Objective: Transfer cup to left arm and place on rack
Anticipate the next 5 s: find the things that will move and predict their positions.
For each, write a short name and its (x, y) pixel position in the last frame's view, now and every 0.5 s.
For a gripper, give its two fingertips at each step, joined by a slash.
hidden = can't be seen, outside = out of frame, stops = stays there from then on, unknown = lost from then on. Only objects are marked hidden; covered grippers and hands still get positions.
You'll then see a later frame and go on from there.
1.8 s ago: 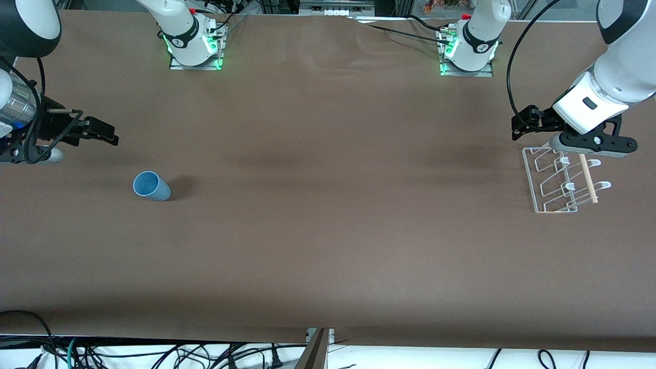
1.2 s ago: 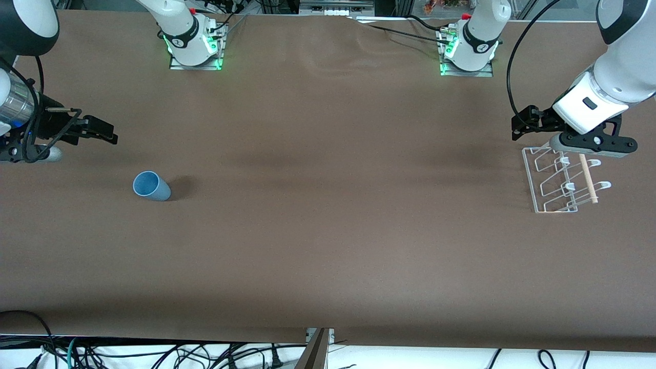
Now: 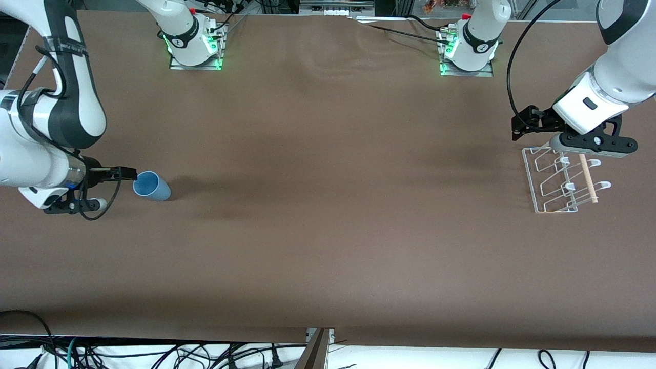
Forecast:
blue plastic cup: (152, 186) (152, 186) (152, 186) (152, 186) (154, 179) (184, 167) (254, 158) (317, 155) (363, 158) (388, 162) (395, 163)
robot's left gripper: (514, 137)/(554, 142) (514, 137)/(554, 142) (514, 137)/(554, 142) (514, 137)/(554, 142) (514, 137)/(554, 142) (502, 136)/(540, 142) (471, 135)/(505, 149) (444, 119)/(463, 151) (416, 127)/(424, 164) (415, 139)/(418, 175) (415, 149)/(421, 186)
robot's right gripper: (103, 179)/(134, 177) (107, 187)/(135, 184) (117, 190)/(144, 188) (131, 188)/(142, 187) (141, 180)/(143, 180) (169, 165)/(171, 165) (246, 149)/(248, 149) (303, 148)/(304, 149) (360, 147)/(361, 148) (382, 155)/(383, 156) (391, 150)/(392, 152)

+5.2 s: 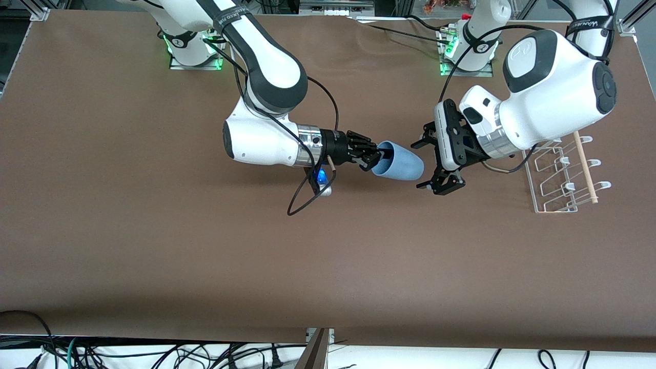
blue plastic cup: (398, 162) (399, 161) (399, 160) (398, 158) (424, 155) (460, 153) hidden hidden (558, 125) (566, 126) (571, 127)
robot's left gripper: (414, 149)/(419, 186) (405, 149)/(409, 184) (401, 156)/(403, 181) (399, 155)/(400, 179) (418, 146)/(418, 171) (483, 141)/(483, 164) (544, 120)/(550, 144) (566, 116)/(579, 137) (565, 114)/(576, 133) (580, 113)/(591, 132) (583, 117)/(592, 135)
robot's right gripper: (390, 152)/(391, 153) (393, 151)/(394, 152) (394, 149)/(395, 151) (373, 151)/(383, 167) (274, 166)/(289, 190) (132, 179)/(142, 199) (99, 174)/(123, 190) (100, 162)/(133, 173) (104, 140)/(140, 142) (94, 137)/(131, 138) (95, 137)/(132, 138)

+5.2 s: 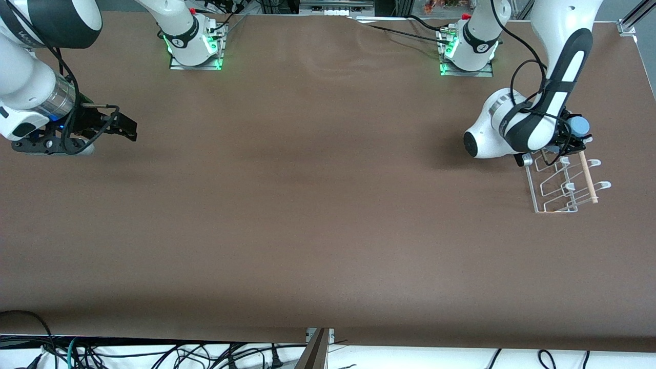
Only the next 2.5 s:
blue plastic cup: (573, 128) (563, 134) (544, 151) (544, 151) hidden (544, 151)
robot's left gripper: (581, 117)/(591, 136) (575, 121)/(585, 141) (570, 122)/(583, 148) (541, 130)/(566, 152) (503, 133)/(535, 151) (515, 137)/(557, 149)

